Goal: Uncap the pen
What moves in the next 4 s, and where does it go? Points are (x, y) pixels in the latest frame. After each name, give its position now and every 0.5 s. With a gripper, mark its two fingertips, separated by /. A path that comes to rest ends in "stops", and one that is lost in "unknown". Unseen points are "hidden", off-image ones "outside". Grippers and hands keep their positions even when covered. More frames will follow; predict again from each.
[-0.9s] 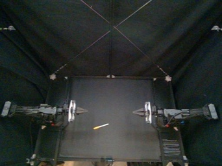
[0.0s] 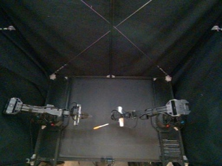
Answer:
white pen with orange cap: (101, 126) (101, 126) (101, 126) (101, 126) (102, 121) (102, 115) stops
robot's left gripper: (90, 117)/(90, 117) (89, 118)/(89, 118) (89, 118)/(89, 118) (89, 117)/(89, 118) (91, 113)/(90, 118) (94, 109)/(93, 118) (96, 109)/(96, 117) (97, 110)/(97, 118) (98, 109)/(98, 117)
robot's right gripper: (113, 122)/(113, 121) (108, 129)/(107, 121) (109, 131)/(108, 124) (109, 129)/(109, 125) (109, 124)/(109, 122) (110, 118)/(110, 116) stops

